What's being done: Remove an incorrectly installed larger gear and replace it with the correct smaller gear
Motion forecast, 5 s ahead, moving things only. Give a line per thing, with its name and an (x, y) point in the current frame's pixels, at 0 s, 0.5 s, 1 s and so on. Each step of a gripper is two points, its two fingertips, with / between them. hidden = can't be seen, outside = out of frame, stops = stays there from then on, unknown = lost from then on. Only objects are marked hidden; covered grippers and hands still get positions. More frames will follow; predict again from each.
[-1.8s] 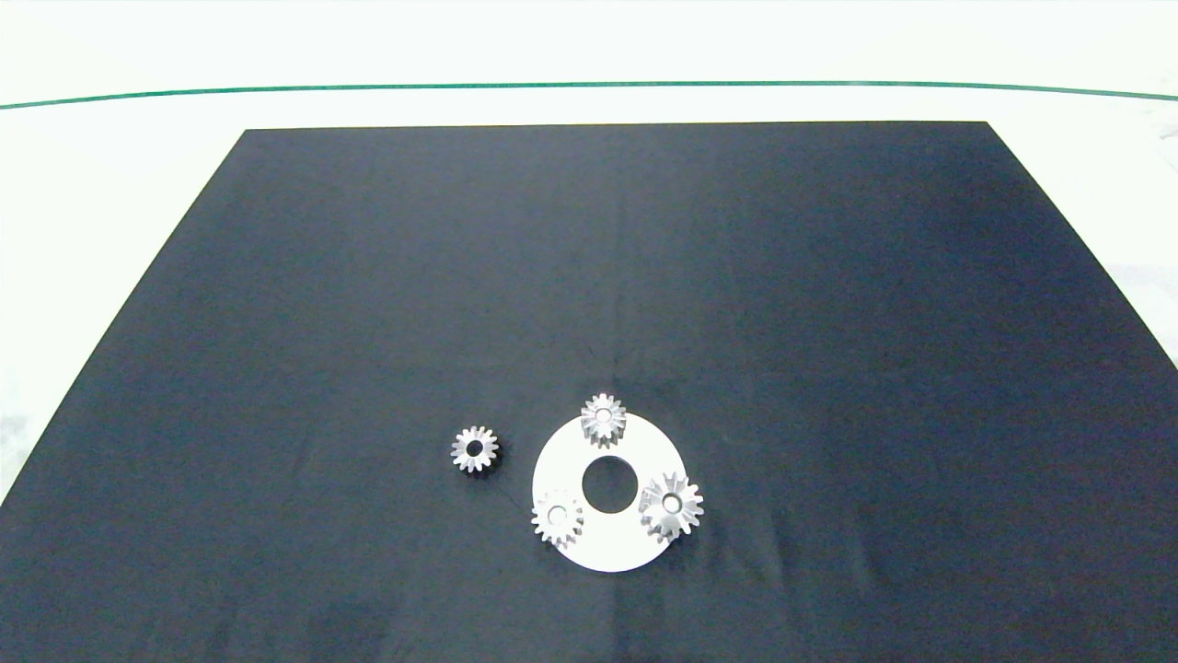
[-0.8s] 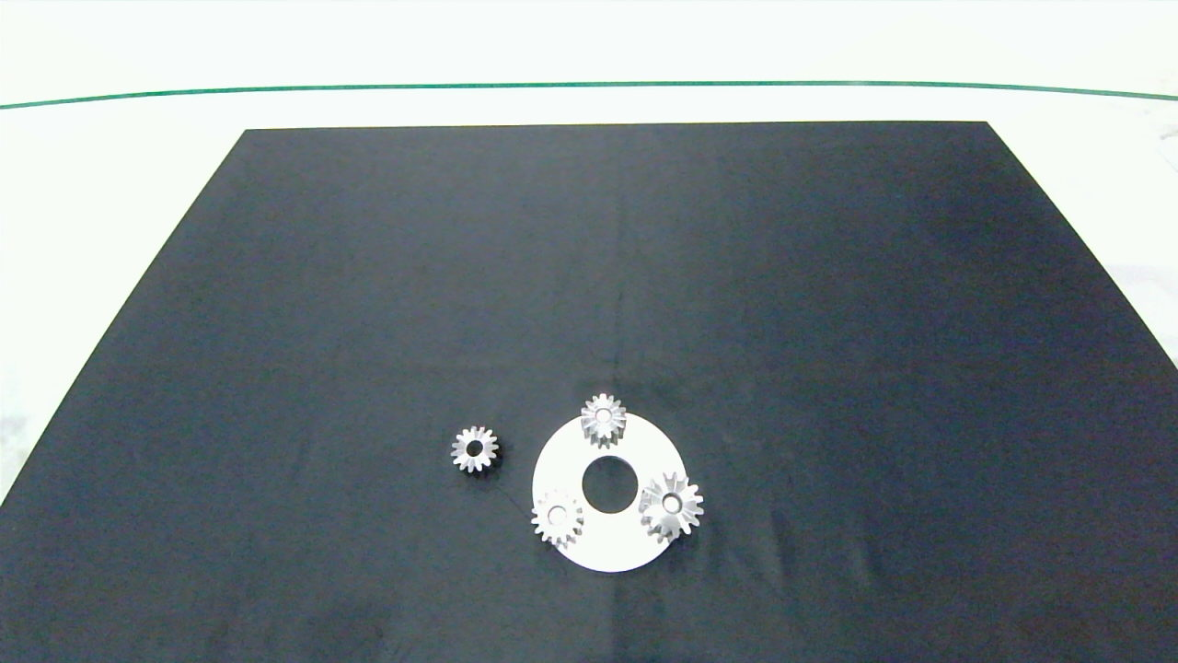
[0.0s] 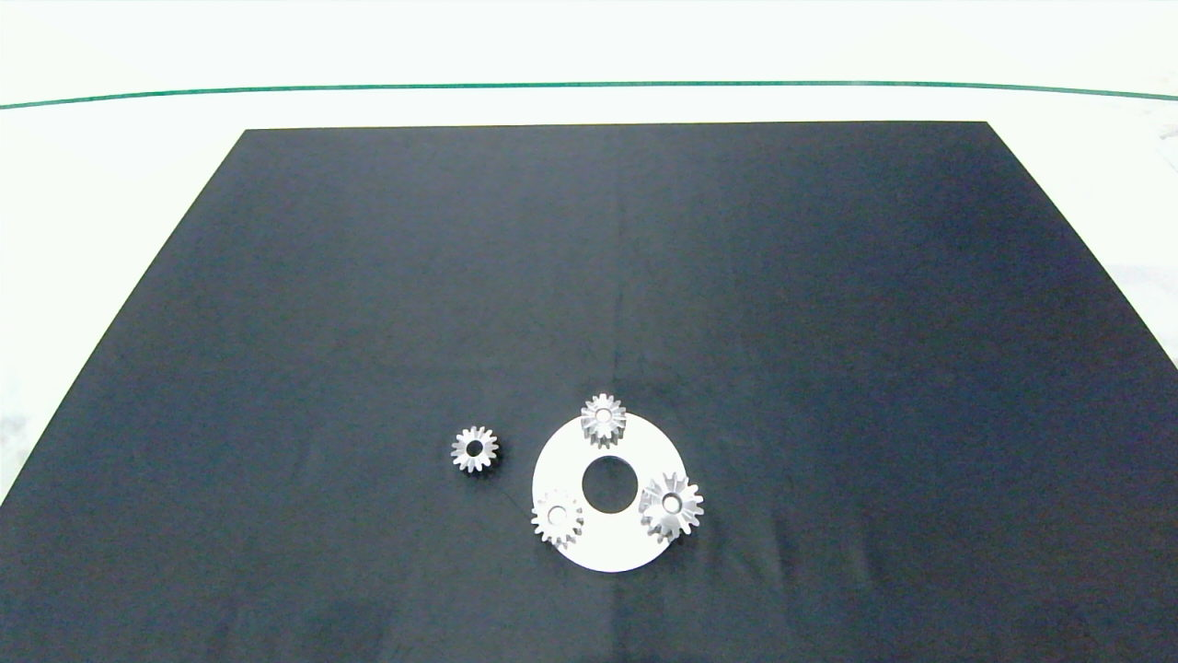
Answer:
right gripper: outside outside outside (850, 536)/(911, 413) (809, 539)/(868, 419) (731, 544)/(787, 432) (653, 549)/(706, 444) (624, 551)/(679, 454) (632, 549)/(687, 460) (644, 541)/(690, 471) (651, 534)/(690, 479)

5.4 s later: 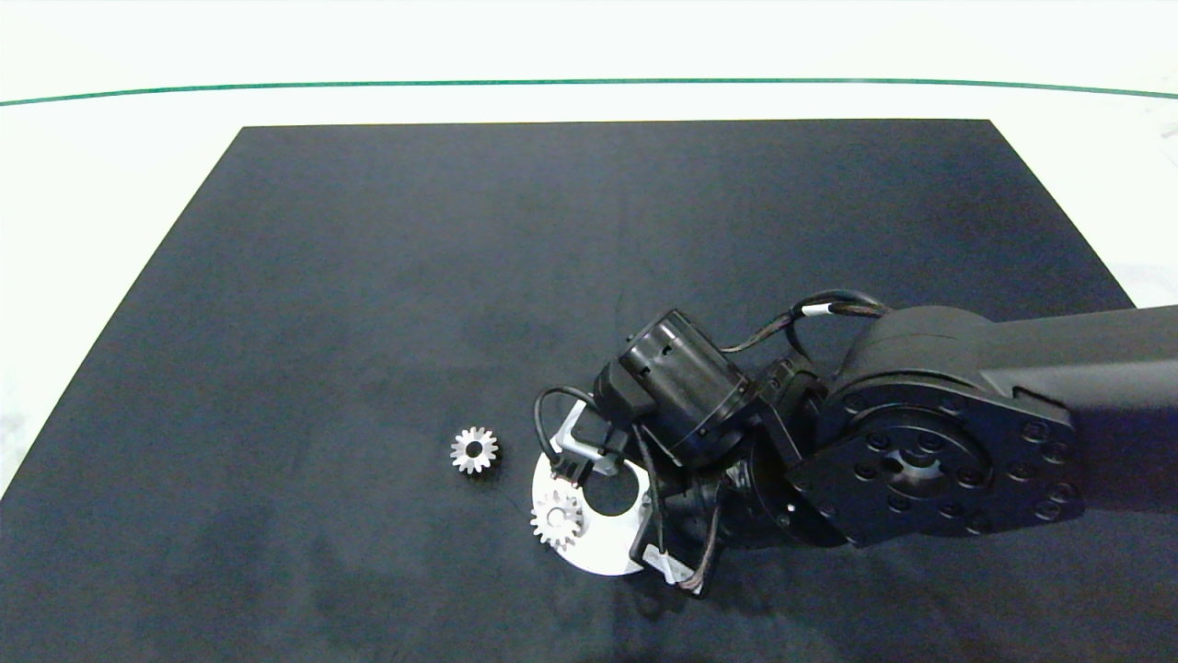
larger silver gear: (672, 506) (677, 496) (726, 481) (732, 479) (729, 482) stops
left gripper: outside outside outside outside outside (127, 414)/(129, 405) (403, 441)/(399, 429) (512, 461)/(476, 419) (505, 479)/(451, 423) stops
right gripper: (655, 529)/(690, 484) (660, 518)/(695, 474) (712, 505)/(744, 457) (795, 496)/(841, 438) (888, 483)/(962, 413) (980, 469)/(1082, 388) (1128, 444)/(1176, 372) outside outside outside outside

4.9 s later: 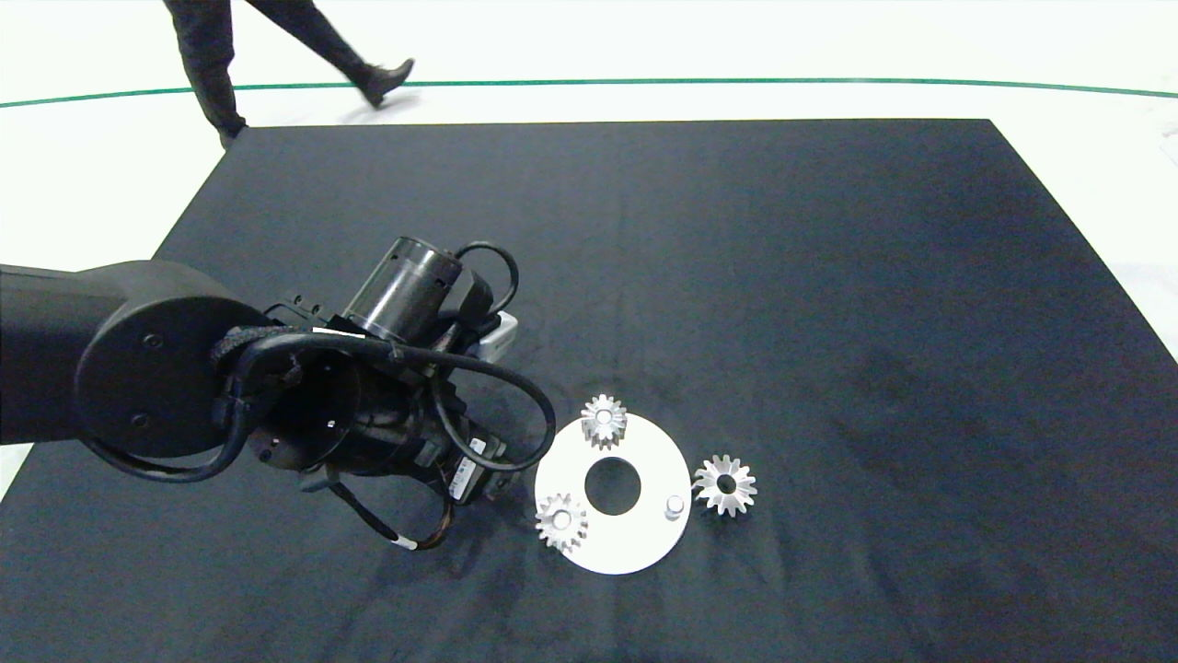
small silver gear: (475, 449) (475, 449) (475, 449) (475, 449) (475, 449) (469, 444) (488, 451) (562, 491) hidden hidden hidden
left gripper: (508, 477)/(455, 427) (501, 467)/(455, 427) (495, 464)/(458, 433) (495, 464)/(460, 435) (495, 464)/(460, 435) (488, 459)/(452, 429) (508, 467)/(470, 435) (580, 511)/(542, 473) (674, 518)/(635, 483) (705, 521)/(666, 486) (710, 520)/(673, 485)

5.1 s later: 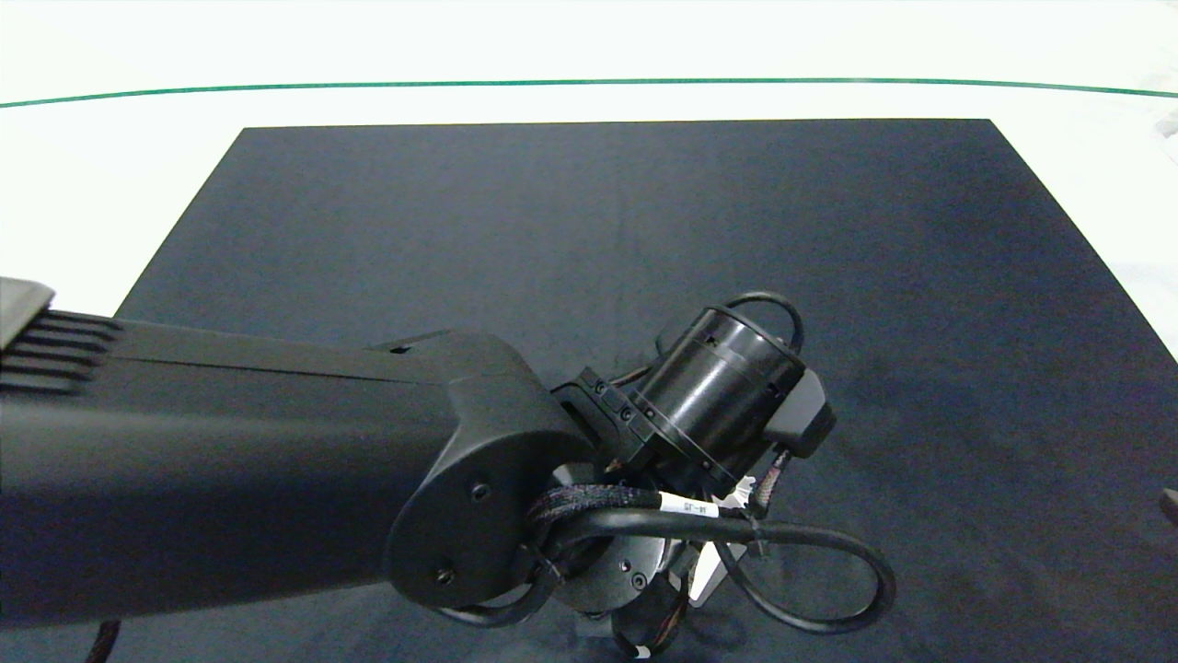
left gripper: (710, 519)/(674, 484) (698, 521)/(662, 486) (693, 524)/(656, 489) (692, 525)/(655, 490) (693, 524)/(656, 489) (681, 517)/(644, 482) (671, 502)/(634, 467) (687, 488)/(650, 453) (699, 490)/(663, 455) stops
right gripper: (1163, 492)/(1176, 416) (1158, 497)/(1176, 421) (1151, 500)/(1176, 425) (1144, 504)/(1176, 429) (1139, 509)/(1176, 433) (1135, 514)/(1176, 439) (1128, 524)/(1176, 448) (1121, 536)/(1176, 460) (1123, 536)/(1176, 460) (1129, 527)/(1176, 451) (1134, 525)/(1176, 449)

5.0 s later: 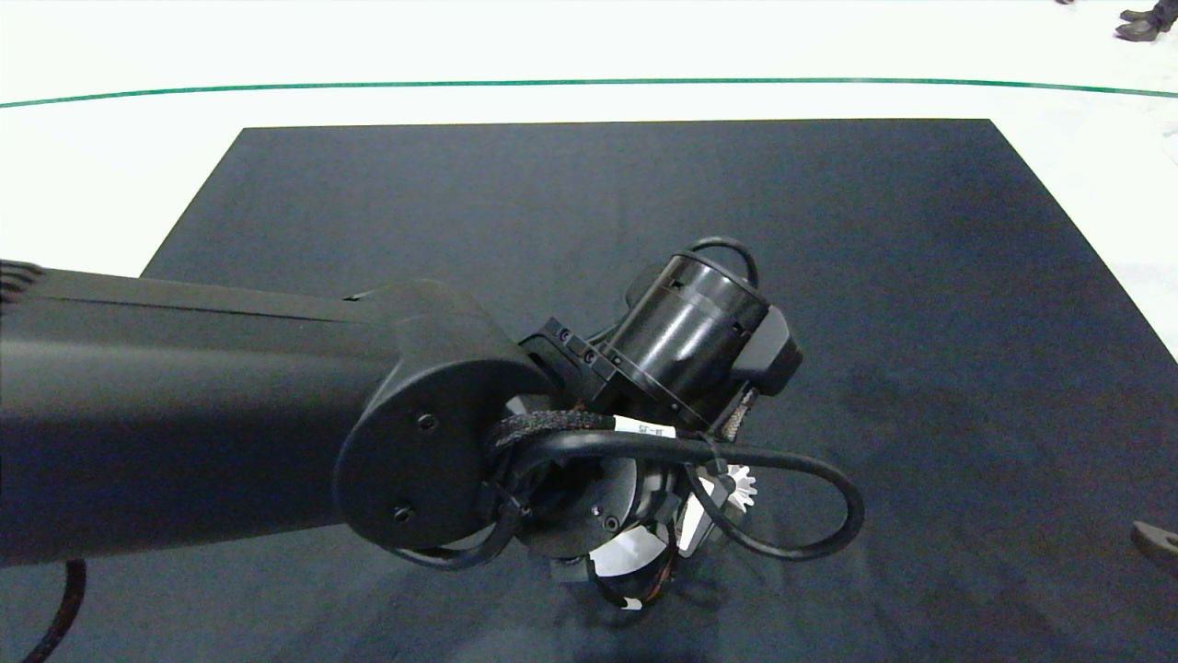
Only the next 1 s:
left gripper: (705, 483)/(668, 448) (685, 489)/(648, 454) (680, 488)/(644, 453)

